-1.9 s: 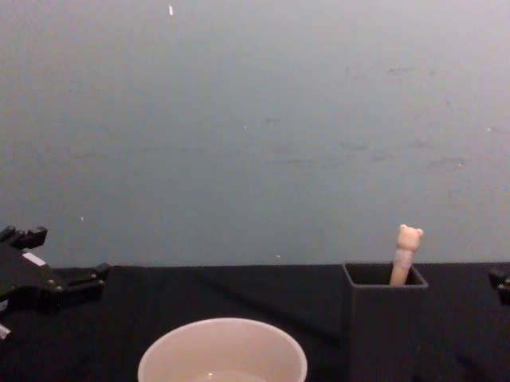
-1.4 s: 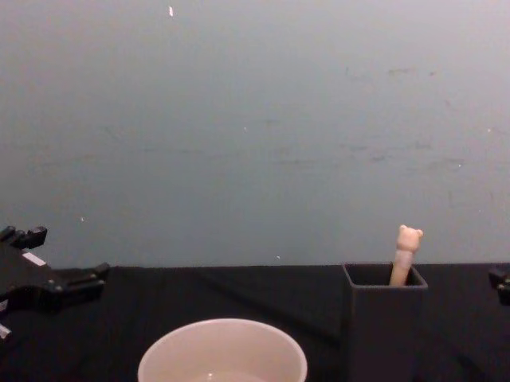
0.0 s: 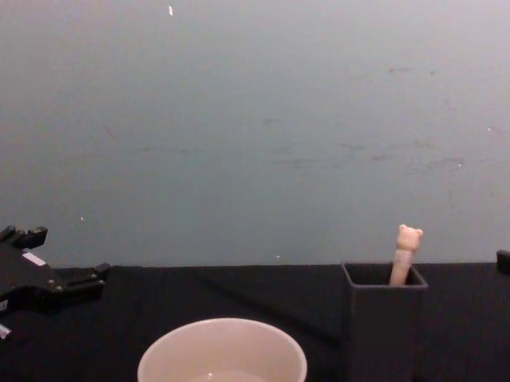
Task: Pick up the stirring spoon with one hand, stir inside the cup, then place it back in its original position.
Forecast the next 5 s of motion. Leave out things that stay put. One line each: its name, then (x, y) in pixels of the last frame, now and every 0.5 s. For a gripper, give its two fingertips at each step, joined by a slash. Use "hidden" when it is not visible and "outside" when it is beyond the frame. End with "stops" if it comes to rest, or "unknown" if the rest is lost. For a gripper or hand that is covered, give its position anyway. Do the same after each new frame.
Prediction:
metal spoon with bear-shaped handle: (387, 314) (387, 314) (387, 314) (387, 314) (387, 314) (387, 314) (390, 314) (394, 313) (398, 313) (399, 313) (397, 307)
robot's right gripper: (505, 263)/outside (465, 283)/outside (406, 263)/(453, 239) (381, 252)/(428, 237) (375, 247)/(422, 236) (375, 250)/(422, 238) (375, 249)/(422, 238) (379, 247)/(416, 238) (391, 245)/(407, 241) stops

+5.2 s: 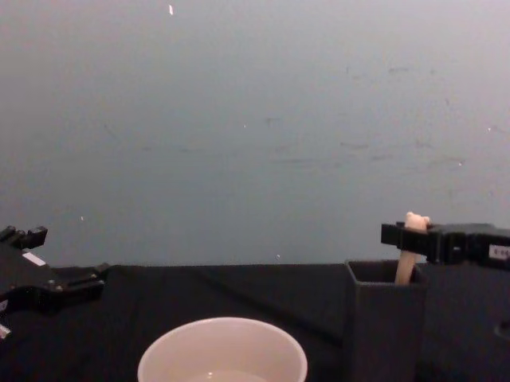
metal spoon with bear-shaped handle: (395, 302) (394, 249) (393, 195) (377, 147) (316, 187) (280, 257) (260, 307) (225, 336) (201, 325) (228, 302) (265, 309)
robot's right gripper: (390, 235)/(400, 233) (390, 191)/(400, 191) (399, 127)/(409, 128) (385, 75)/(395, 79) (322, 111)/(333, 114) (273, 177)/(285, 175) (248, 232)/(259, 227) (206, 263)/(218, 256) (177, 255)/(191, 248) (206, 229)/(219, 223) (253, 237)/(265, 231)

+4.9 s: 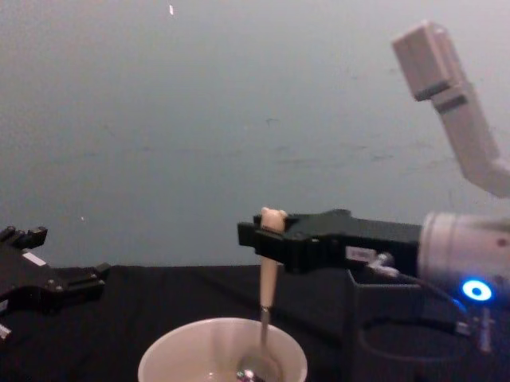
metal spoon with bear-shaped handle: (265, 302) (265, 337) (214, 360) (198, 336) (229, 301) (258, 315) (263, 337) (223, 352) (214, 333) (244, 329) (274, 324)
robot's right gripper: (245, 232)/(257, 226) (253, 263)/(265, 256) (192, 286)/(206, 277) (177, 264)/(191, 257) (208, 233)/(222, 229) (248, 241)/(260, 236) (247, 268)/(259, 262) (199, 278)/(212, 271) (193, 255)/(207, 250) (224, 239)/(237, 235) (256, 255)/(268, 250)

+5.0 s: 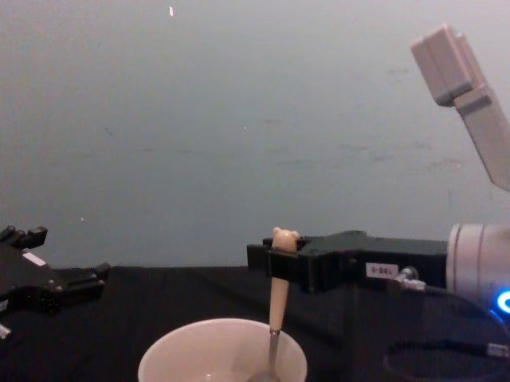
metal spoon with bear-shaped handle: (274, 324) (245, 353) (203, 348) (218, 318) (251, 319) (258, 332) (242, 322) (244, 307) (256, 287) (280, 250) (317, 197)
robot's right gripper: (256, 255)/(268, 250) (224, 279)/(236, 273) (181, 274)/(195, 269) (199, 250)/(213, 247) (237, 250)/(250, 246) (237, 264)/(249, 259) (224, 248)/(237, 245) (226, 236)/(240, 234) (242, 214)/(255, 213) (273, 180)/(286, 182) (318, 125)/(330, 130)

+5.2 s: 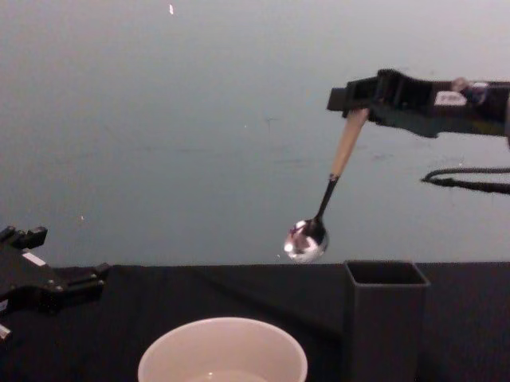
metal spoon with bear-shaped handle: (331, 176) (362, 183) (393, 190) (408, 208) (399, 245) (390, 283) (385, 301) (382, 314) (382, 314) (385, 314) (388, 314)
robot's right gripper: (337, 104)/(348, 110) (388, 84)/(398, 92) (425, 102)/(435, 108) (412, 136)/(422, 140) (396, 175)/(407, 177) (384, 215)/(395, 216) (380, 237)/(391, 238) (378, 247)/(389, 247) (379, 247)/(390, 247) (379, 246)/(390, 247) (366, 245)/(397, 247)

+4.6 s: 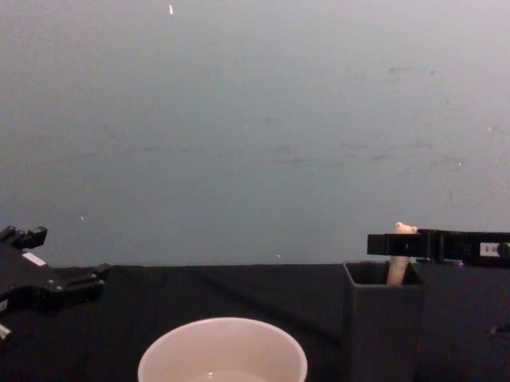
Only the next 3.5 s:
robot's right gripper: (377, 246)/(390, 247) (363, 245)/(399, 247) (359, 245)/(406, 247) (382, 163)/(434, 170) (424, 187)/(488, 182) (423, 272)/(487, 257) stops

